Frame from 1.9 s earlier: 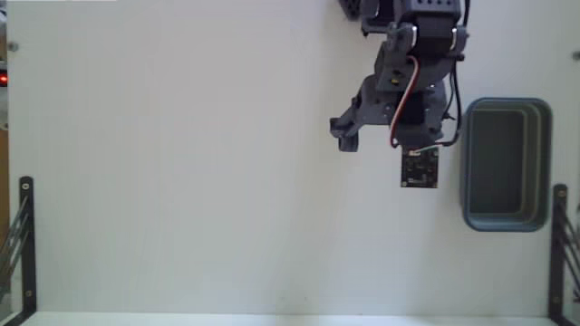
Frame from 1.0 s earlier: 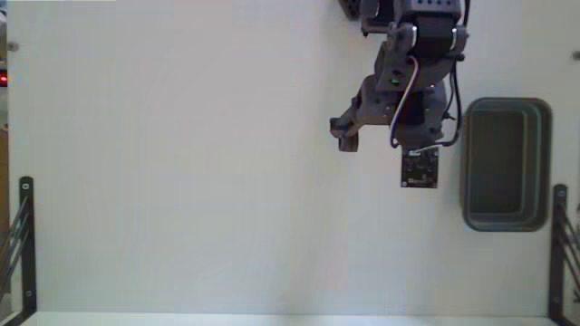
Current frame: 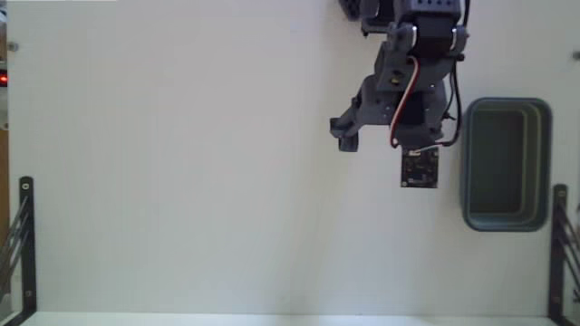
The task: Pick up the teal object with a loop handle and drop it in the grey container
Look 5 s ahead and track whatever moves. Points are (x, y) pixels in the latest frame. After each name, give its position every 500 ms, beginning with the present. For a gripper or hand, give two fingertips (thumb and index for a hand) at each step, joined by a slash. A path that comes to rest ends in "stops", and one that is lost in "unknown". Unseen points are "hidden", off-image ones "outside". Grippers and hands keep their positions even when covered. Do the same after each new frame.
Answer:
teal cap with loop handle: hidden hidden hidden (297, 191) (304, 198) stops
human hand: outside outside outside (295, 181)/(312, 216) (281, 83)/(246, 136) outside outside outside outside outside outside

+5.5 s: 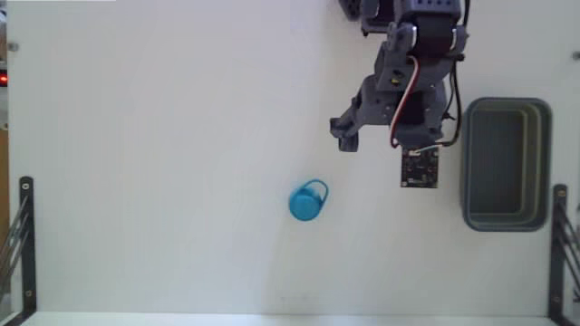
gripper: (396, 140)/(392, 65) (396, 140)/(392, 65) (396, 140)/(392, 65) (396, 140)/(392, 65) (396, 140)/(392, 65) (396, 140)/(392, 65) (396, 140)/(392, 65) (396, 140)/(392, 65) (380, 139)/(384, 65) (354, 134)/(371, 64) (354, 134)/(371, 64)

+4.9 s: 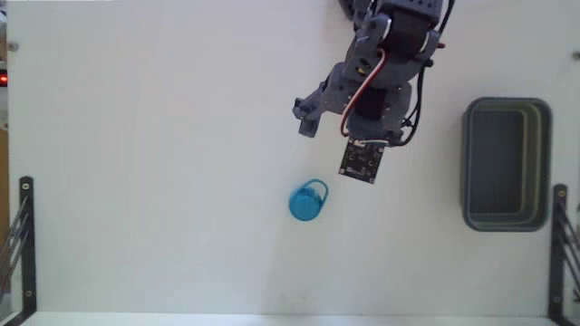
gripper: (354, 134)/(371, 64) (355, 134)/(371, 64) (355, 134)/(371, 64) (346, 154)/(365, 82) (334, 191)/(353, 118) (325, 220)/(344, 147) (323, 228)/(342, 154) (323, 228)/(342, 154) (322, 231)/(340, 159) stops

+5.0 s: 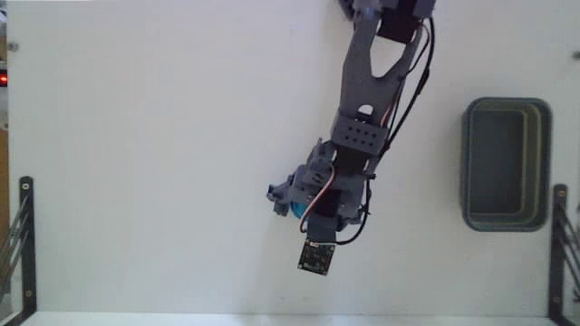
gripper: (319, 227)/(337, 159) (319, 227)/(337, 159) (319, 228)/(336, 161) (319, 228)/(335, 165) (319, 228)/(334, 168) (319, 229)/(333, 172) (319, 229)/(332, 176) (318, 229)/(331, 180) (318, 230)/(330, 184) (318, 230)/(329, 188) (318, 230)/(328, 191)

